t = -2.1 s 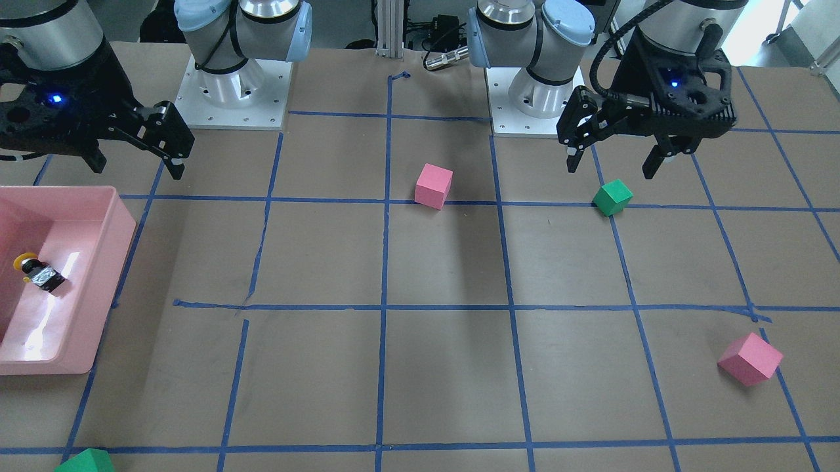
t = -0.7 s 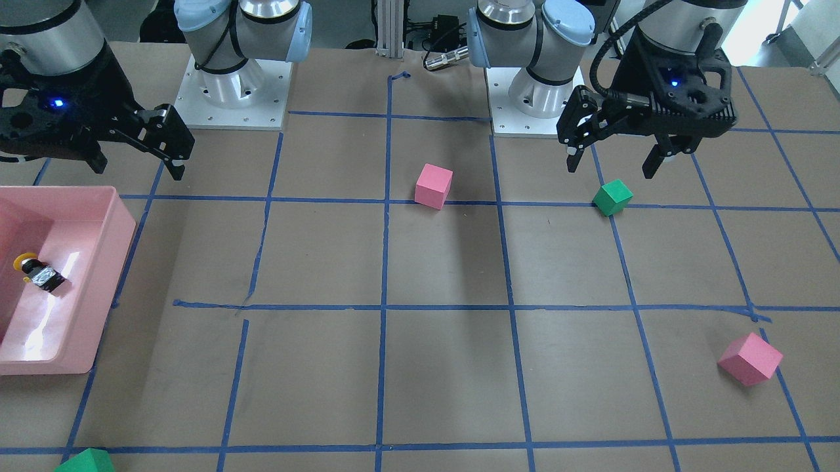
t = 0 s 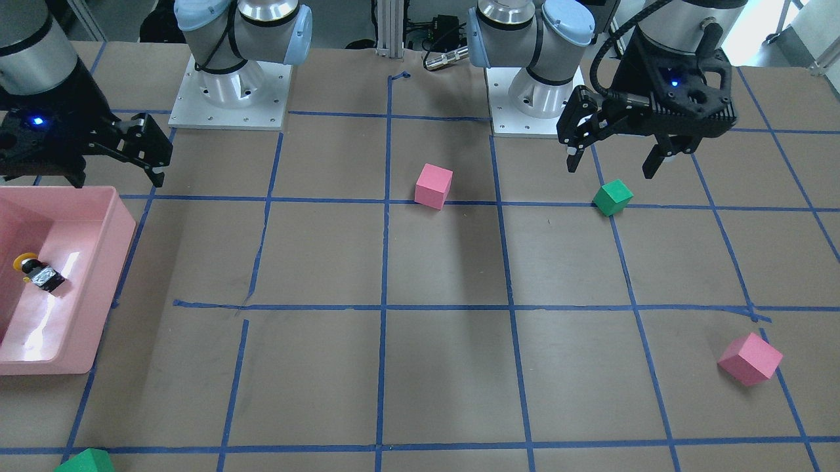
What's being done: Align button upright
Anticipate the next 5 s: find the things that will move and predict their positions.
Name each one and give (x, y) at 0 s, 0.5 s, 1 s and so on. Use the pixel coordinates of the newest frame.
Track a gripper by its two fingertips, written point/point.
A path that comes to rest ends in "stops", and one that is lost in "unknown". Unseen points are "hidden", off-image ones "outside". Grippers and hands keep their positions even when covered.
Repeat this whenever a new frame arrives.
yellow-capped black push button: (41, 273) (41, 273) (41, 273) (41, 273) (41, 273) (41, 273) (41, 273) (40, 273) (34, 272) (28, 272) (15, 269)
robot's right gripper: (146, 184)/(72, 187) (59, 196)/outside (13, 218)/outside (7, 248)/outside (12, 265)/outside (24, 272)/outside (41, 266)/outside (47, 266)/(4, 304) (50, 266)/(11, 301) (41, 271)/(20, 289) (26, 268)/(3, 285)

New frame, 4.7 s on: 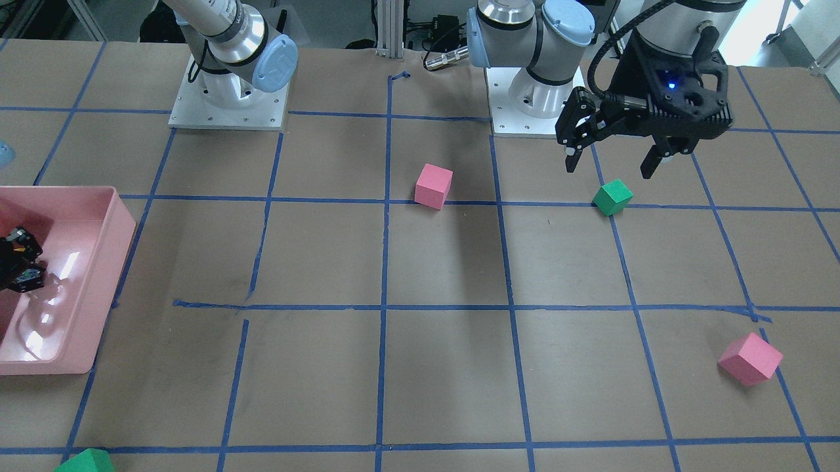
yellow-capped black push button: (25, 271) (8, 268) (5, 269) (3, 270) (118, 301) (236, 333) (289, 338) (341, 343) (384, 346) (394, 344) (394, 348)
robot's right gripper: (36, 271)/(15, 289) (20, 264)/outside outside (6, 270)/outside (136, 301)/(103, 313) (256, 333)/(227, 342) (341, 342)/(316, 354) (382, 347)/(359, 360) (399, 349)/(377, 362) (410, 347)/(389, 358) (411, 349)/(390, 361)

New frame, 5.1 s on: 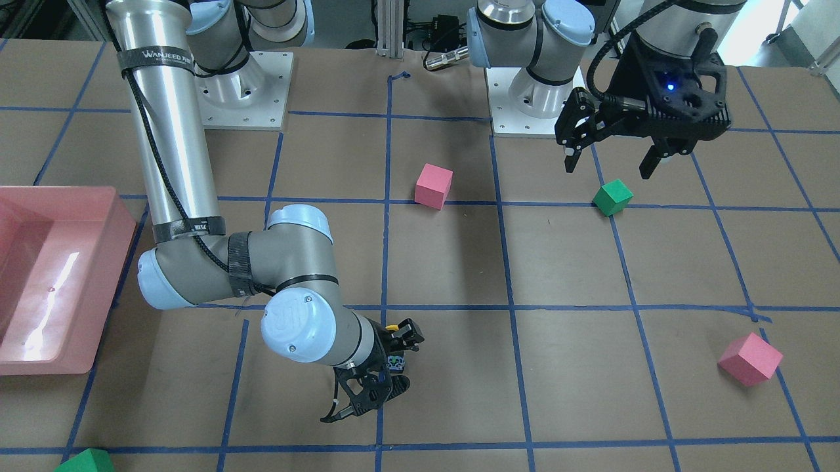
robot's left gripper: (640, 174)/(571, 170) (640, 173)/(570, 169) (630, 174)/(562, 169) (599, 193)/(536, 187) (532, 230)/(474, 225) (489, 258)/(434, 251) (457, 277)/(406, 269) (438, 295)/(392, 289) (422, 312)/(379, 306) (415, 328)/(373, 322) (411, 333)/(374, 327)
robot's right gripper: (413, 348)/(387, 362) (419, 341)/(375, 364) (379, 323)/(327, 346) (288, 283)/(227, 297) (205, 241)/(137, 246) (182, 221)/(110, 224) (183, 212)/(109, 215) (208, 205)/(133, 210) stops

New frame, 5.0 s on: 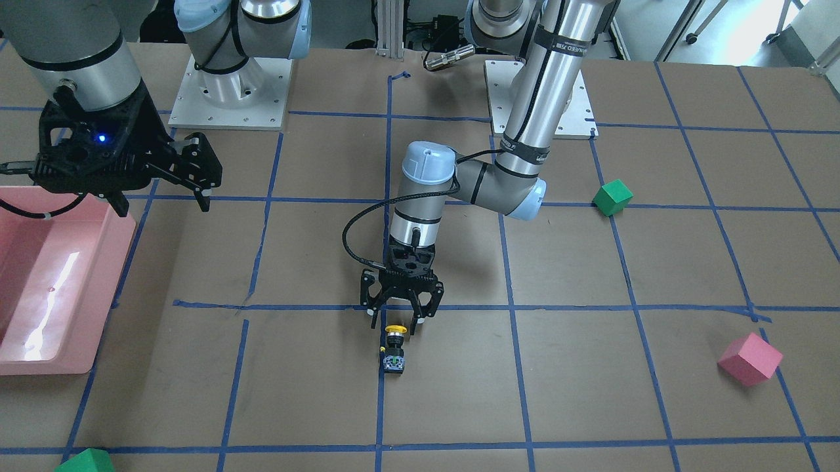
yellow-capped black push button: (394, 349) (394, 345) (394, 342) (394, 335) (393, 314) (392, 304) stops
robot's left gripper: (412, 332)/(374, 327) (403, 335)/(381, 332) (402, 334)/(380, 330) (404, 323)/(382, 320) (401, 285)/(378, 283) (402, 264)/(381, 263) (397, 279)/(376, 280) (403, 289)/(382, 291) (398, 283)/(378, 286) (403, 284)/(373, 288) (419, 280)/(371, 286)
robot's right gripper: (205, 207)/(129, 212) (204, 207)/(129, 212) (201, 207)/(125, 211) (200, 207)/(124, 212) (197, 202)/(121, 206) (197, 203)/(121, 207) (196, 204)/(120, 207) (194, 205)/(117, 208) (195, 204)/(118, 207) (206, 187)/(133, 191) (210, 179)/(138, 184)

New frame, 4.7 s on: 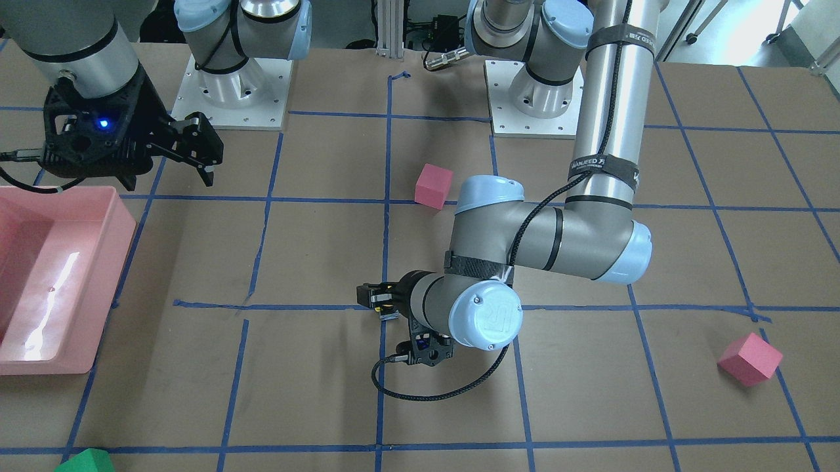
robot's left gripper: (409, 284)/(368, 289) (434, 272)/(384, 276) (488, 212)/(435, 208) (568, 181)/(510, 175) (597, 190)/(533, 185) stops
robot's right gripper: (209, 181)/(137, 186) (209, 179)/(138, 183) (212, 172)/(141, 176) (228, 169)/(161, 169) stops

